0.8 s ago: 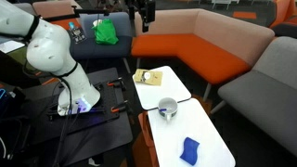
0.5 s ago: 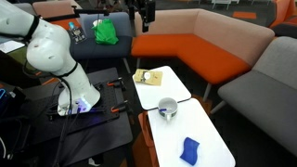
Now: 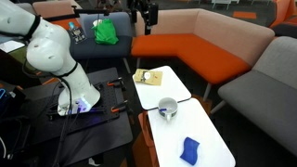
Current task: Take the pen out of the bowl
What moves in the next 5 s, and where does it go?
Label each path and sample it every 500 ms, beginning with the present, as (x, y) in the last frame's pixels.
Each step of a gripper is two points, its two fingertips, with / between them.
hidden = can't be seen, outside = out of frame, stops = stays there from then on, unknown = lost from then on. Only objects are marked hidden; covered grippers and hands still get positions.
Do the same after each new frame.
blue pen: (165, 110) (165, 110) (165, 110) (165, 110) (165, 110) (165, 110) (165, 110) (165, 110) (165, 110) (166, 109) (167, 99)
gripper: (148, 34)/(136, 23) (173, 55)/(159, 47) (176, 78)/(164, 70) (170, 94)/(161, 84) (171, 94)/(161, 84) (171, 104)/(162, 96) (171, 107)/(164, 101) (171, 110)/(166, 105) (169, 113)/(165, 109) (168, 111)/(166, 109) (162, 104)/(160, 102)

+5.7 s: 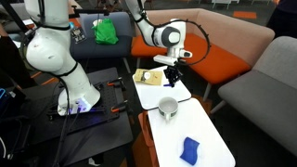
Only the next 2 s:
gripper: (172, 87)/(171, 86) (177, 84)/(176, 83) (175, 83)/(173, 83) (175, 84)/(173, 84) (178, 83)/(172, 82)

